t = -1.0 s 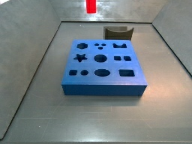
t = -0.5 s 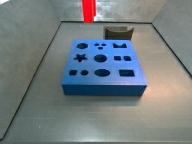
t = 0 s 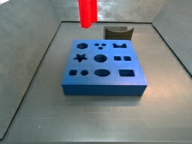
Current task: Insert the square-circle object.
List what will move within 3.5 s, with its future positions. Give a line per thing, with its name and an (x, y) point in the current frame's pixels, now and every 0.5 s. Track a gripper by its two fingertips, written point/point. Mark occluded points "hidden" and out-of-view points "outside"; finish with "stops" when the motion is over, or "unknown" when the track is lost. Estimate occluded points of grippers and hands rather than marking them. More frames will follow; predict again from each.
red square-circle peg: (88, 5) (87, 4) (86, 10) (79, 26) (72, 45) (73, 55) (77, 62) (77, 66)
gripper: outside outside (87, 1)/outside (80, 21)/(81, 14) (71, 44)/(73, 36) (70, 58)/(73, 49) (75, 61)/(77, 53) (76, 70)/(79, 62)

